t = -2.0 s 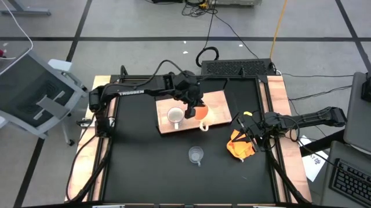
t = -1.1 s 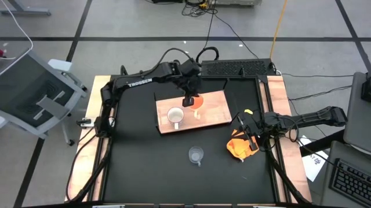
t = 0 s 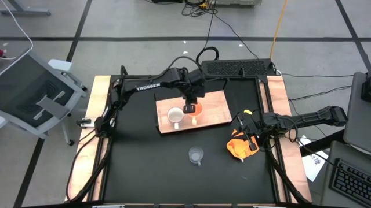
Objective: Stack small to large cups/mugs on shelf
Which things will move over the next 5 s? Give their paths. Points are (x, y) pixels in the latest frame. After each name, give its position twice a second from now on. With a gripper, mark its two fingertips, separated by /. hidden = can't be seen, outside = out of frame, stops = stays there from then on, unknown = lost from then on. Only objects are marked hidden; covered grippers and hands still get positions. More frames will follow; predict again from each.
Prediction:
left gripper: (195, 105)/(198, 103) (197, 107)/(199, 105) (197, 107)/(199, 106) (198, 107)/(200, 106) (197, 108)/(200, 106) (198, 108)/(200, 107) (198, 109)/(200, 108) (196, 110)/(201, 106) (192, 104)/(197, 100) (183, 103)/(188, 99) (176, 105)/(178, 103)

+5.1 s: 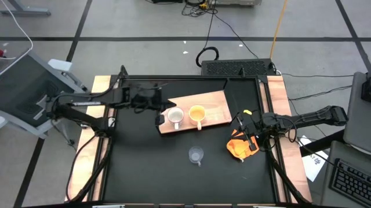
left gripper: (175, 106)/(177, 104) (162, 114)/(162, 112) (155, 118)/(155, 117) (153, 120)/(153, 119) (149, 120)/(149, 118) (152, 122)/(152, 121) (143, 116)/(143, 115) (142, 115)/(142, 113) (145, 118)/(145, 116) (148, 123)/(148, 122) (148, 126)/(148, 124)

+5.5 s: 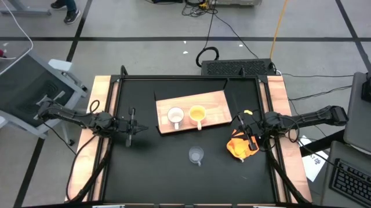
right gripper: (231, 136)/(231, 138) (231, 136)/(231, 138) (231, 136)/(231, 138) (230, 138)/(231, 139) (227, 140)/(228, 142) (217, 142)/(218, 143) (205, 145)/(206, 147) (198, 150)/(202, 151) (195, 153)/(201, 154) (194, 156)/(200, 156) (194, 156)/(200, 156)

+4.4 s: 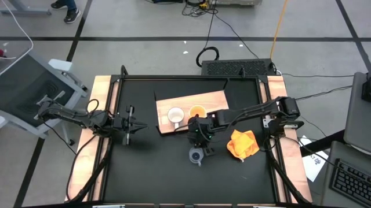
clear plastic cup: (196, 155) (196, 155) (196, 155) (196, 155) (196, 155) (198, 156) (202, 157) (208, 155) (214, 153) (215, 150) (218, 141)
right gripper: (194, 155)/(200, 155) (194, 156)/(200, 156) (194, 156)/(201, 155) (194, 155)/(201, 155) (194, 153)/(201, 154) (195, 152)/(199, 153) (198, 150)/(201, 150) (205, 147)/(207, 147) (212, 143)/(213, 144) (213, 140)/(215, 141) (216, 131)/(218, 132)

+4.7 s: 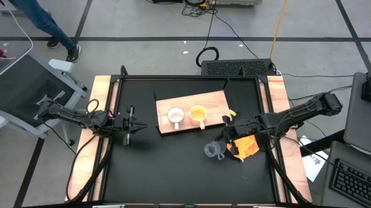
clear plastic cup: (215, 149) (219, 135) (220, 124) (219, 119) (218, 116) (216, 115) stops
right gripper: (213, 139)/(215, 140) (218, 125)/(220, 127) (219, 114)/(220, 116) (217, 109)/(219, 111) (215, 106)/(217, 108) (213, 106)/(214, 107) stops

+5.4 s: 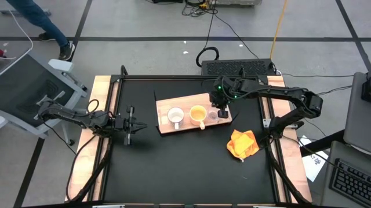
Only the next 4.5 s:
right gripper: (210, 105)/(212, 107) (210, 102)/(212, 108) (216, 96)/(216, 102) (230, 103)/(230, 106) (231, 116)/(231, 119) (232, 129)/(233, 131) (232, 139)/(233, 141) (234, 142)/(235, 144) (236, 142)/(237, 144) (237, 142)/(238, 144)

